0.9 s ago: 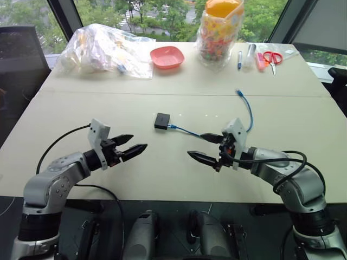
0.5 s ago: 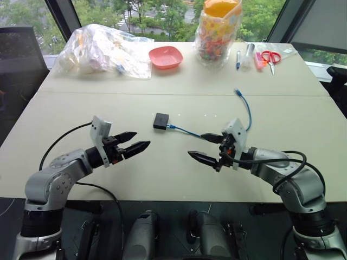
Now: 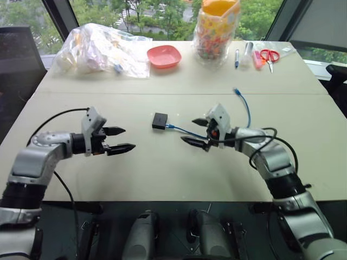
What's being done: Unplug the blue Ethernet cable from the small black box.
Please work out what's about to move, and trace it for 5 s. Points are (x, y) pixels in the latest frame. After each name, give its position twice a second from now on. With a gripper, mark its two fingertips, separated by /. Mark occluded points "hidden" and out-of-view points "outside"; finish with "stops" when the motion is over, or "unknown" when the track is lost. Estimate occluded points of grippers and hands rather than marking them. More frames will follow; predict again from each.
small black box: (160, 121) (154, 121) (151, 115) (154, 100) (156, 92) (159, 89) (161, 86) (157, 88) (161, 87) (159, 85) (162, 88)
blue Ethernet cable: (220, 123) (214, 122) (211, 120) (214, 109) (216, 106) (215, 108) (214, 111) (211, 112) (214, 110) stops
left gripper: (126, 131)/(136, 146) (116, 123)/(127, 138) (114, 119)/(125, 132) (147, 94)/(150, 101) (162, 83)/(161, 88) (163, 82)/(162, 86) (165, 80)/(163, 84) (159, 83)/(159, 87) (163, 82)/(163, 86) (164, 78)/(163, 82) (168, 81)/(166, 84)
right gripper: (181, 138)/(192, 121) (165, 133)/(172, 120) (162, 124)/(165, 121) (169, 105)/(170, 106) (172, 96)/(173, 100) (174, 94)/(175, 98) (175, 92)/(177, 96) (181, 93)/(192, 91) (173, 107)/(186, 103) (173, 95)/(178, 97) (176, 89)/(178, 93)

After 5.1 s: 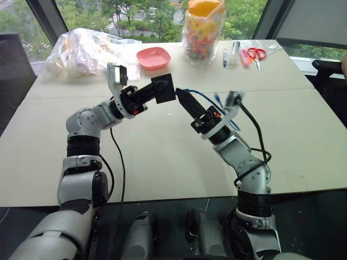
small black box: (163, 88) (165, 92) (165, 92) (165, 92) (165, 92) (165, 92) (163, 93) (148, 88) (174, 102) (182, 107) (172, 111)
blue Ethernet cable: (216, 109) (218, 109) (217, 110) (217, 109) (217, 110) (217, 111) (215, 110) (242, 112) (245, 113) (244, 113) (241, 112)
left gripper: (169, 82)/(167, 85) (170, 86)/(169, 89) (170, 86)/(169, 89) (170, 86)/(168, 89) (170, 86)/(168, 89) (170, 86)/(169, 89) (169, 86)/(167, 89) (151, 82)/(151, 87) (178, 97)/(179, 103) (182, 100)/(187, 108) (158, 101)/(172, 113)
right gripper: (176, 88)/(178, 92) (178, 90)/(179, 94) (176, 92)/(178, 95) (178, 93)/(180, 96) (177, 94)/(179, 96) (177, 95)/(179, 97) (175, 95)/(177, 97) (214, 96)/(216, 98) (208, 117)/(212, 113) (197, 143)/(211, 137) (204, 142)/(218, 136)

